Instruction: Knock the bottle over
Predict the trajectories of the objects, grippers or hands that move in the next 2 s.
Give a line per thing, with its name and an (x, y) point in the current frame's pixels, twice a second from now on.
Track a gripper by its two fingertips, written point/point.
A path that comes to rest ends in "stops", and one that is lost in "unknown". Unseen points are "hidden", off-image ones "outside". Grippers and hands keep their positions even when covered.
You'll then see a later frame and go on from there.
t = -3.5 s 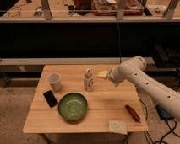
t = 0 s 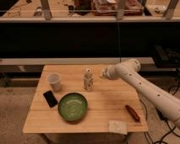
robot's right gripper: (102, 76)/(99, 76) (99, 74)/(97, 73) (99, 67)/(97, 67) (98, 65)/(95, 64) (93, 65)/(91, 64)

